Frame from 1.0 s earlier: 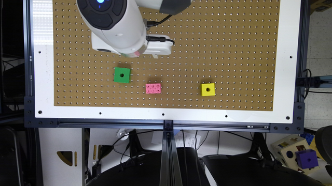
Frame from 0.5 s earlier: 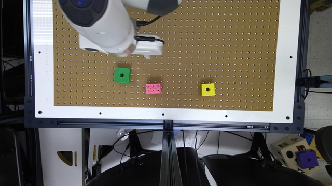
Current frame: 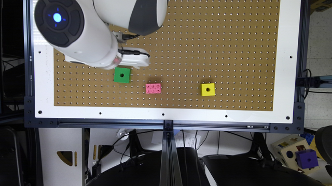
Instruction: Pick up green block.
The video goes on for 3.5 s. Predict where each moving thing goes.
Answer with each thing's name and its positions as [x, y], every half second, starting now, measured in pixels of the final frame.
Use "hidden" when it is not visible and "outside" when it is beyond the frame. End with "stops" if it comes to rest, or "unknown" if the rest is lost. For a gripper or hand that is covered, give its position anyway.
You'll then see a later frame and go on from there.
green block: [122, 75] [122, 75] [122, 75] [122, 75] [123, 75] [123, 75] [121, 75] [115, 72]
gripper: [124, 64] [123, 67] [118, 70] [122, 74] [123, 76] [123, 76] [122, 75] [115, 73]

